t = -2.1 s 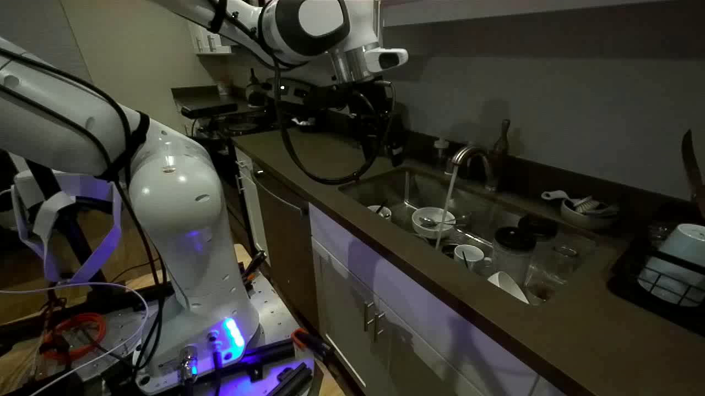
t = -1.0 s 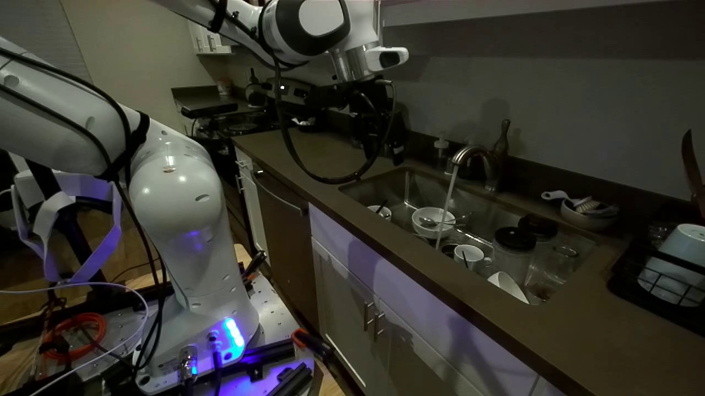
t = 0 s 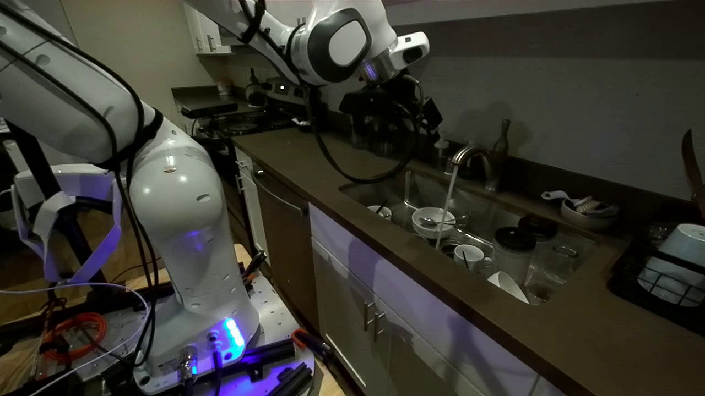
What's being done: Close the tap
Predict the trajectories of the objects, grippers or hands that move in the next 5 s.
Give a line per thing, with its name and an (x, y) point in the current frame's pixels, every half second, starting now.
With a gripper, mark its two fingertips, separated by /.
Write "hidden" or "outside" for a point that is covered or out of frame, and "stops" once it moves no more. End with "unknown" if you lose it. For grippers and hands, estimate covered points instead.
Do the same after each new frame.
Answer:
gripper: (436, 141)/(408, 136) (452, 127)/(425, 123) (471, 118)/(443, 114) (471, 120)/(443, 116) (477, 113)/(451, 109) (480, 113)/(460, 109) (488, 107)/(477, 105) (492, 105)/(484, 103) (500, 103)/(483, 100) (514, 94)/(489, 91) (512, 92)/(501, 91)

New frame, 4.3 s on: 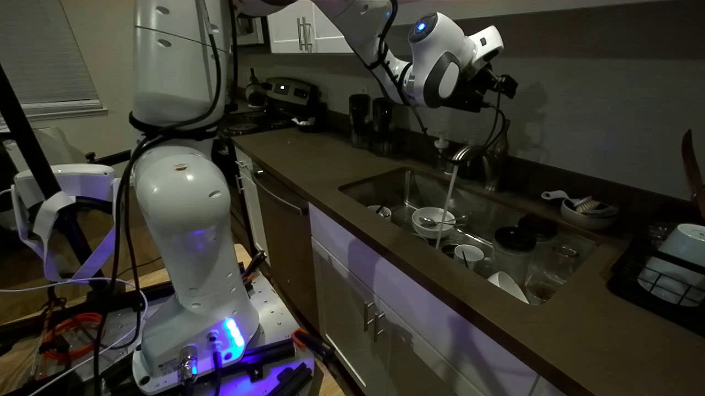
gripper: (512, 95)/(486, 92) (512, 95)/(497, 93) (506, 91)/(505, 91) (498, 106)/(497, 105) (510, 98)/(509, 98) (511, 102)/(510, 102) (513, 109)/(512, 109) (516, 117)/(515, 117) stops

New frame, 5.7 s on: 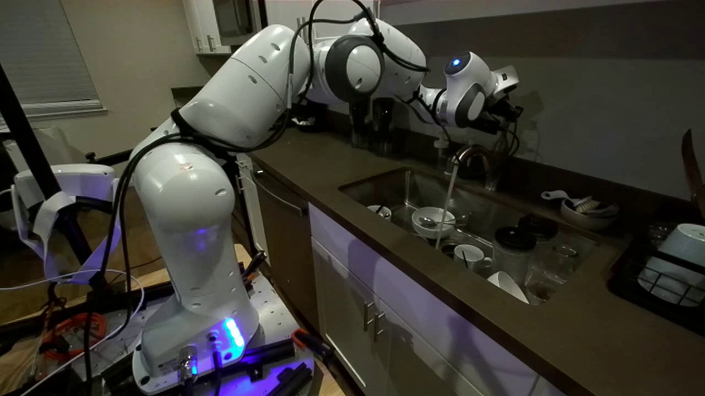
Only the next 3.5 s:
gripper: (514, 120)/(513, 120) (514, 121)/(513, 120) (511, 124)/(510, 124) (505, 127)/(504, 127) (518, 106)/(517, 105) (524, 80)/(523, 80) (518, 82)/(517, 82) (506, 98)/(504, 98)

